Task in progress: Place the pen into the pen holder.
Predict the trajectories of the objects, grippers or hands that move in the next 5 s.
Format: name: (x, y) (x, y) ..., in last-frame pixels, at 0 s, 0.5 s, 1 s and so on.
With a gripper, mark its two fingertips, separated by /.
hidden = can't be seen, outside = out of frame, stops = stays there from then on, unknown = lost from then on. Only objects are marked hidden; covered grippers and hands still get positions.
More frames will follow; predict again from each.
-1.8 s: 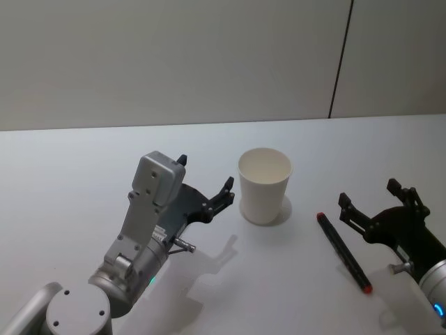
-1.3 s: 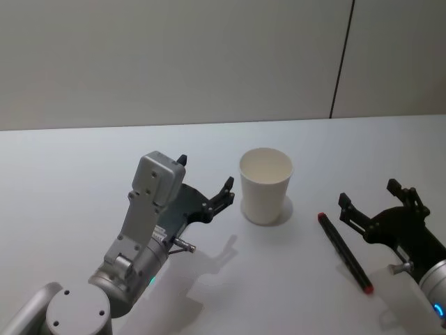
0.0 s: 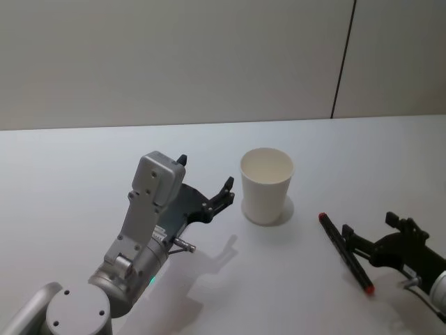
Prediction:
black marker with red ends: (345, 253) (345, 253) (345, 253) (345, 253) (345, 253) (345, 253) (341, 254) (338, 255) (338, 244) (336, 223) (331, 198)
robot's right gripper: (345, 232)/(386, 218) (333, 241)/(374, 229) (318, 236)/(360, 226) (303, 228)/(344, 218) (296, 226)/(337, 216) (298, 228)/(335, 219) (308, 228)/(329, 223) (317, 228)/(324, 226) (317, 217)/(325, 214) (315, 193)/(323, 190) (309, 166)/(317, 162)

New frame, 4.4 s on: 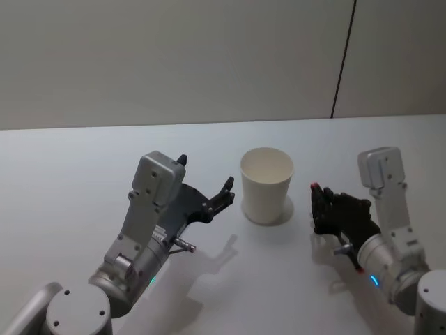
black marker with red ends: (337, 228) (332, 203) (326, 178) (314, 159) (304, 145) (295, 137) (273, 133) (261, 151) (256, 169) (264, 169) (256, 170)
robot's right gripper: (316, 198)/(324, 195) (311, 171)/(319, 167) (302, 147)/(311, 141) (287, 130)/(295, 123) (282, 118)/(290, 109) (274, 109)/(281, 101) (251, 106)/(257, 99) (233, 104)/(239, 96) (223, 107)/(236, 92) (215, 114)/(244, 81) (220, 112)/(254, 76)

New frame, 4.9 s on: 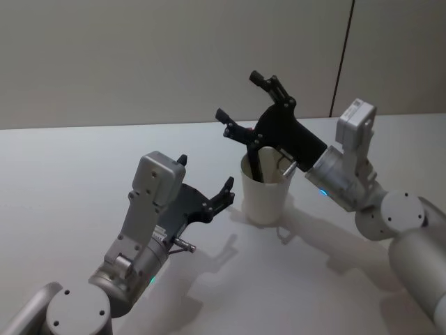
robot's left gripper: (183, 161)/(227, 183) (183, 161)/(227, 183) (183, 161)/(227, 183) (183, 161)/(227, 183) (183, 161)/(227, 183) (183, 161)/(227, 184) (173, 168)/(216, 192) (155, 182)/(196, 206) (147, 203)/(187, 224) (139, 215)/(177, 235) (126, 222)/(164, 245)
robot's right gripper: (218, 113)/(251, 77) (241, 106)/(280, 74) (281, 110)/(329, 84) (324, 137)/(375, 117) (359, 166)/(413, 151) (371, 177)/(425, 163) (374, 180)/(429, 166) stops

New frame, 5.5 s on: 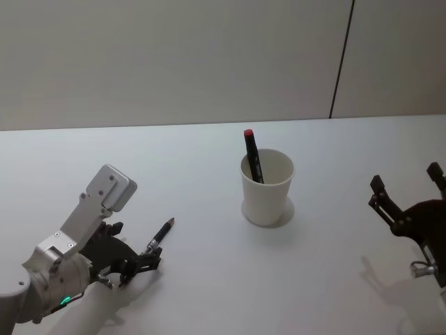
black and silver ballpoint pen: (147, 251) (147, 251) (147, 251) (145, 248) (143, 234) (145, 212) (151, 175) (174, 159) (208, 158) (242, 156) (263, 169)
robot's left gripper: (118, 229)/(155, 255) (120, 241)/(152, 263) (129, 254)/(144, 262) (130, 257)/(139, 262) (130, 250)/(138, 253) (133, 217)/(140, 221) (137, 183)/(145, 187) (157, 154)/(164, 158) (187, 146)/(194, 153) (227, 158)/(232, 167) (252, 172)/(256, 182)

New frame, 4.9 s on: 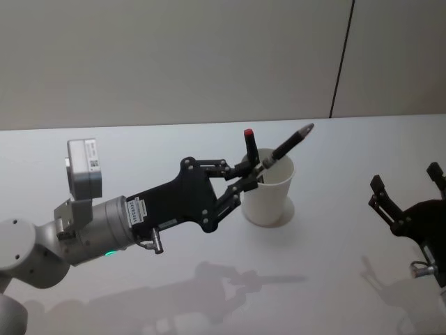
black and silver ballpoint pen: (261, 167) (272, 174) (275, 177) (275, 177) (275, 177) (275, 177) (275, 177) (275, 177) (275, 177) (283, 183) (293, 190)
robot's left gripper: (249, 170)/(253, 180) (258, 176)/(262, 187) (261, 178)/(264, 189) stops
robot's right gripper: (375, 181)/(430, 168) (366, 182)/(419, 167) (345, 190)/(393, 167) (326, 193)/(368, 164) (317, 192)/(354, 160) (316, 190)/(352, 157) (308, 183)/(341, 151) (293, 180)/(325, 148) (282, 171)/(304, 149) (286, 164)/(293, 157) (287, 161)/(291, 157)

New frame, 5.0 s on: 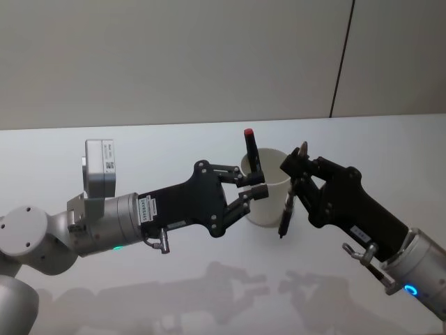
black marker with red ends: (256, 171) (256, 171) (256, 171) (256, 171) (256, 171) (256, 171) (256, 171) (256, 171) (256, 171) (256, 170) (270, 168)
black and silver ballpoint pen: (293, 190) (291, 187) (293, 186) (299, 182) (305, 179) (310, 162) (314, 146) (300, 141) (280, 138) (251, 170) (260, 170)
robot's left gripper: (262, 179)/(265, 189) (262, 179)/(265, 189) (262, 169)/(270, 198) (258, 158)/(273, 211) stops
robot's right gripper: (287, 161)/(291, 157) (285, 159)/(290, 154) (287, 157)/(292, 153) (290, 156)/(295, 152) (297, 153)/(303, 148) (309, 139)/(316, 134) (307, 115)/(314, 110) (291, 103)/(297, 98) (269, 104)/(275, 99) (248, 110)/(267, 96) (237, 117)/(274, 89)

